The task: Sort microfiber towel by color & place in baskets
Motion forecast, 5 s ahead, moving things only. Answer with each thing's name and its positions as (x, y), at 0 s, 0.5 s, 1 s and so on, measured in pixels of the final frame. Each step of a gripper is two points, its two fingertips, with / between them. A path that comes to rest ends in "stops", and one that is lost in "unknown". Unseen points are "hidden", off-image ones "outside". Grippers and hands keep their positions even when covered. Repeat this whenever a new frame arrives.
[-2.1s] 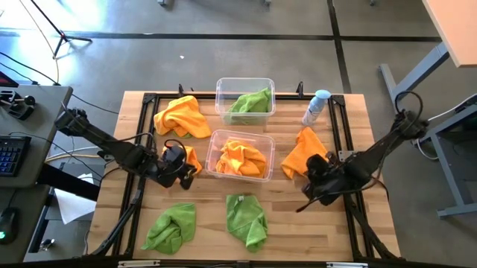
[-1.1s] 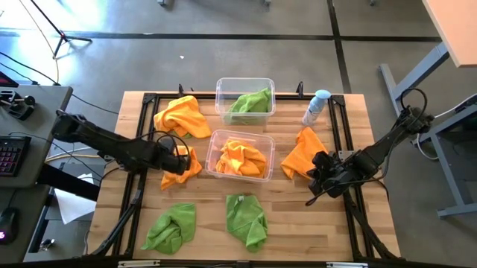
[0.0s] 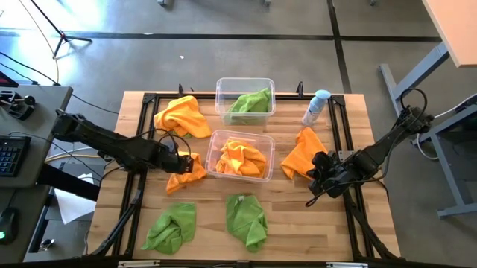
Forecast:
orange microfiber towel: (185, 170) (182, 150) (193, 141) (222, 144) (231, 161) (231, 153) (239, 160) (242, 157) stops
robot's left gripper: (180, 167)/(180, 167) (173, 149)/(173, 149) (185, 144)/(185, 144) (216, 144)/(216, 144) (244, 163)/(244, 163) (231, 155)/(231, 155) (236, 162)/(236, 162) (246, 152)/(246, 152) (250, 167)/(250, 167) (248, 163)/(251, 164) (243, 161)/(251, 163)
robot's right gripper: (307, 173)/(307, 173) (311, 179)/(311, 179) (313, 177)/(313, 177) (318, 174)/(318, 174) (319, 174)/(319, 174) (313, 180)/(313, 180) stops

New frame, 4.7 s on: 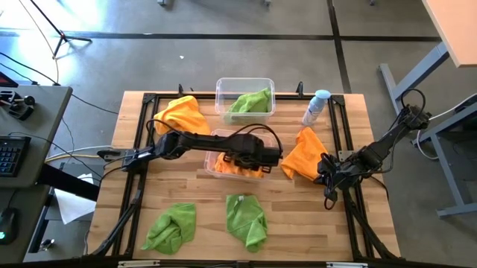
robot's left gripper: (245, 162)/(250, 164) (242, 157)/(250, 159) (232, 157)/(240, 161) (230, 157)/(235, 165) (202, 145)/(207, 152) (189, 153)/(192, 159) (187, 161)/(189, 168) stops
robot's right gripper: (314, 183)/(314, 183) (314, 183)/(314, 183) (312, 183)/(312, 183) (302, 173)/(302, 173) (293, 163)/(293, 163) (287, 159)/(287, 159) (271, 182)/(271, 182) (265, 208)/(266, 207) (256, 232)/(259, 219) (250, 233)/(254, 220) (250, 227)/(251, 226)

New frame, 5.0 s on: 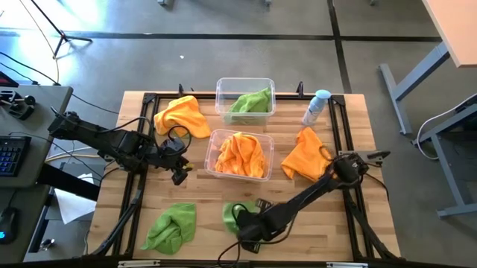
green microfiber towel: (243, 219) (236, 198) (239, 149) (242, 99) (250, 95) (248, 97) (245, 99) (242, 101) (240, 103) stops
robot's left gripper: (189, 162)/(192, 168) (188, 162)/(191, 168) (188, 156)/(190, 163) (187, 145)/(190, 151) (186, 136)/(190, 142) stops
robot's right gripper: (250, 227)/(251, 226) (245, 199)/(246, 198) (242, 137)/(242, 136) (248, 99)/(249, 99) (250, 95)/(250, 95) (247, 98)/(248, 98) (235, 89)/(236, 89) (237, 105)/(238, 104) (238, 108)/(241, 108) (229, 103)/(238, 102) (239, 95)/(248, 91)

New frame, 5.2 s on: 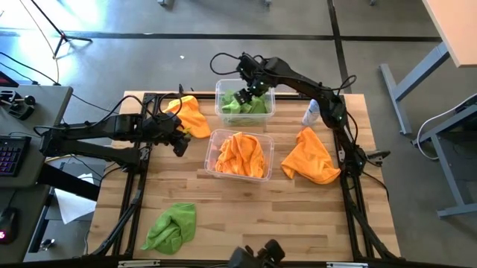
orange microfiber towel: (182, 118) (182, 118) (182, 118) (182, 118) (182, 118) (182, 119) (183, 119) (190, 122) (202, 126) (213, 130) (228, 140)
robot's left gripper: (186, 134)/(190, 139) (186, 134)/(190, 139) (185, 133)/(190, 138) (175, 123)/(181, 125) (163, 114)/(170, 115) (158, 117)/(165, 118) (163, 120)/(163, 120) (162, 109)/(162, 109) (160, 90)/(160, 90) (200, 111)/(200, 111) (240, 132)/(240, 132)
robot's right gripper: (245, 99)/(253, 94) (254, 115)/(255, 115) (272, 126)/(272, 126) (300, 135)/(300, 135) (306, 137)/(306, 137) (306, 137)/(306, 137) (306, 137)/(306, 137) (308, 137)/(308, 137) (313, 136)/(313, 136) (317, 138)/(317, 138) (316, 144)/(316, 144)

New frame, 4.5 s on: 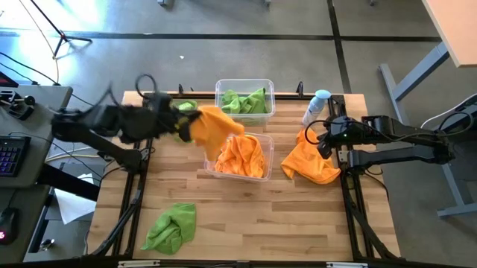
orange microfiber towel: (213, 130) (228, 140) (244, 151) (248, 155) (246, 155) stops
robot's left gripper: (200, 111)/(200, 111) (240, 132)/(240, 132) (235, 144)/(235, 144) (244, 161)/(244, 161) (243, 168)/(243, 168) (246, 168)/(247, 168) (247, 167)/(252, 169) (237, 159)/(244, 161) (234, 147)/(239, 151) (230, 138)/(235, 142) (222, 138)/(226, 143)
robot's right gripper: (317, 138)/(317, 138) (316, 144)/(316, 144) (316, 145)/(316, 145) (316, 145)/(316, 145) (318, 146)/(318, 146) (318, 146)/(318, 146) (318, 148)/(318, 148) (318, 144)/(318, 144) (315, 147)/(318, 145) (310, 150)/(316, 146) (308, 156)/(315, 152)

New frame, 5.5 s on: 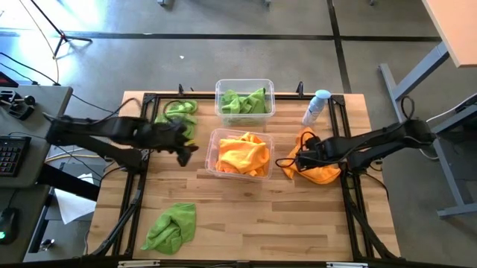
orange microfiber towel: (309, 159) (308, 161) (307, 162) (303, 153) (288, 139) (265, 151) (247, 156) (240, 157) stops
robot's left gripper: (196, 142)/(199, 147) (186, 147)/(189, 151) (187, 147)/(189, 152) (188, 148)/(191, 153) (192, 151)/(195, 155) (194, 151)/(197, 155) (192, 154)/(194, 159) (184, 150)/(185, 155) (182, 151)/(183, 157) stops
robot's right gripper: (307, 161)/(315, 158) (303, 166)/(310, 165) (305, 168)/(306, 168) (309, 160)/(309, 159) (300, 135)/(300, 135) (280, 144)/(280, 144) (248, 147)/(248, 147) (237, 154)/(237, 154) (237, 158)/(237, 158) (233, 158)/(235, 158) (232, 148)/(239, 147)

